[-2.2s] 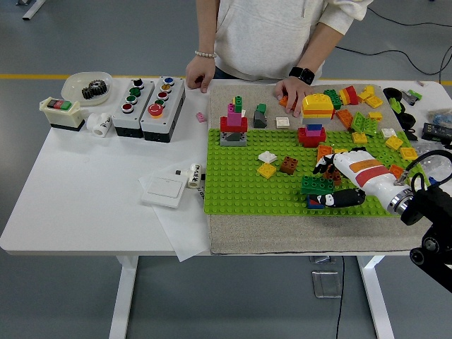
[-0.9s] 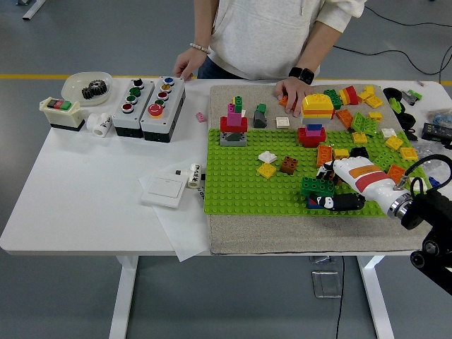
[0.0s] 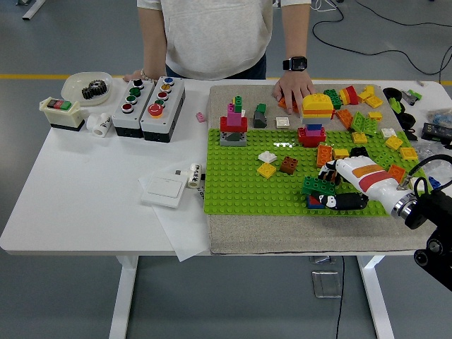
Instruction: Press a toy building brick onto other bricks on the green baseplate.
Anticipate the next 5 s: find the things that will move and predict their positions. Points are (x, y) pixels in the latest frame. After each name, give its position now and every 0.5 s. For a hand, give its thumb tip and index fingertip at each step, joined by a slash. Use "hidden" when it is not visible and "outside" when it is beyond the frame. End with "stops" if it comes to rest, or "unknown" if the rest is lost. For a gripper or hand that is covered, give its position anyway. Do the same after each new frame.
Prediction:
dark green long brick: (319, 186) (319, 186) (318, 186) (314, 187) (311, 191) (315, 188) (318, 188) stops
white five-fingered robot hand: (311, 194)/(319, 179) (312, 193)/(319, 179) (312, 193)/(319, 179) (308, 194)/(313, 179) (305, 200)/(309, 183) (309, 196)/(313, 179) (312, 195)/(316, 179) (312, 195)/(317, 179) (311, 198)/(315, 181) stops

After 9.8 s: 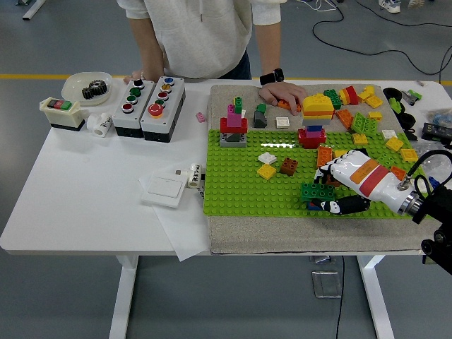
white five-fingered robot hand: (311, 201)/(314, 184) (313, 203)/(316, 183) (313, 202)/(316, 183) (313, 200)/(317, 181) (313, 199)/(317, 180) (311, 198)/(314, 179) (303, 195)/(307, 175) (295, 197)/(298, 181) (297, 199)/(298, 188) (303, 201)/(304, 190) (306, 200)/(306, 191)

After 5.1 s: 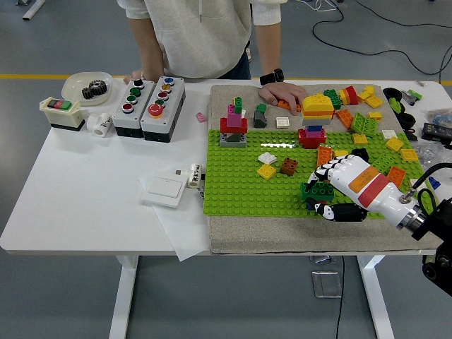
white five-fingered robot hand: (306, 200)/(306, 191) (307, 201)/(309, 190) (309, 202)/(310, 192) (310, 203)/(311, 193) (310, 204)/(310, 194) (308, 205)/(310, 196) (307, 206)/(310, 197) stops
human hand on the left: (138, 81)/(124, 79) (138, 81)/(124, 79) (138, 81)/(124, 79) (138, 81)/(124, 79) (156, 73)/(146, 73) (183, 61)/(179, 64) outside outside outside (209, 44)/(211, 47) (215, 45)/(218, 49)
human hand on the right: (274, 105)/(295, 114) (274, 105)/(295, 114) (274, 105)/(295, 114) (274, 105)/(294, 115) (274, 106)/(294, 115) (273, 105)/(292, 114) (273, 96)/(294, 108) (275, 88)/(297, 101) (275, 91)/(295, 105) (275, 99)/(291, 114) (277, 99)/(289, 112)

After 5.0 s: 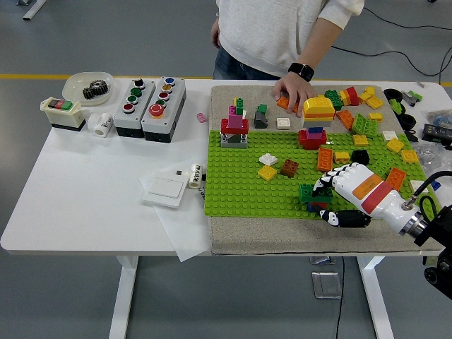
white five-fingered robot hand: (311, 206)/(314, 196) (313, 208)/(314, 198) (316, 207)/(317, 196) (316, 207)/(318, 196) (315, 208)/(316, 196) (314, 209)/(315, 197) (315, 209)/(316, 197) (315, 210)/(316, 198) (312, 206)/(313, 195) (309, 196)/(310, 184) (311, 180)/(312, 168)
human hand on the left: (215, 45)/(218, 49) (215, 47)/(218, 50) (216, 47)/(219, 50) (215, 47)/(218, 50) (215, 47)/(218, 50) (214, 47)/(218, 51) (215, 47)/(218, 50) (215, 47)/(218, 51) (213, 47)/(216, 51) (204, 50)/(205, 54) (187, 59)/(188, 62)
human hand on the right: (277, 99)/(289, 112) (277, 99)/(289, 112) (276, 99)/(288, 112) (275, 99)/(287, 112) (278, 96)/(289, 111) (288, 88)/(297, 112) (285, 108)/(298, 130) (286, 110)/(298, 132) (286, 110)/(297, 132) (283, 110)/(297, 132) (292, 111)/(308, 130)

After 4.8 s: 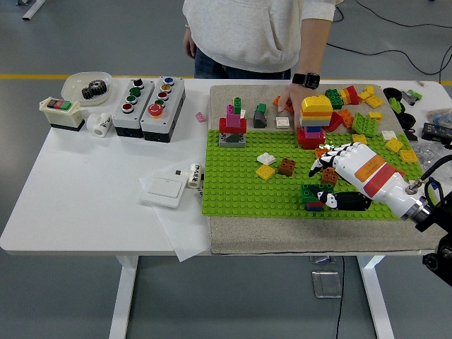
brown square brick: (330, 177) (330, 177) (330, 177) (330, 177) (341, 173) (345, 164) (339, 160) (342, 168) stops
orange hollow brick: (323, 160) (323, 160) (323, 160) (324, 160) (322, 162) (314, 158) (304, 150) stops
magenta square brick: hidden (350, 172) (349, 172) (343, 164) (344, 161) (347, 161) hidden hidden (347, 133) stops
yellow square brick: (340, 157) (340, 157) (340, 157) (339, 152) (337, 151) (336, 151) hidden (330, 133) stops
black square brick: hidden (359, 157) hidden hidden hidden (358, 156) (359, 156) (362, 154) (367, 150) (369, 147) hidden
white five-fingered robot hand: (309, 187)/(309, 176) (315, 168)/(316, 157) (321, 158)/(335, 123) (335, 157)/(349, 117) (350, 147)/(366, 105) (366, 138)/(382, 96) (378, 137)/(390, 97) (372, 142)/(385, 99) (353, 152)/(366, 114) (338, 161)/(344, 137) (333, 172)/(335, 149)
human hand on the left: (192, 55)/(194, 59) (179, 64)/(179, 67) (198, 58)/(197, 62) (213, 57)/(212, 60) (215, 57)/(214, 60) (215, 58)/(214, 61) stops
human hand on the right: (280, 110)/(297, 132) (310, 113)/(326, 126) (329, 147)/(350, 155) (320, 159)/(348, 175) (330, 163)/(354, 173) (335, 158)/(354, 165) (329, 154)/(349, 161) (334, 152)/(358, 158) (343, 131)/(365, 146) stops

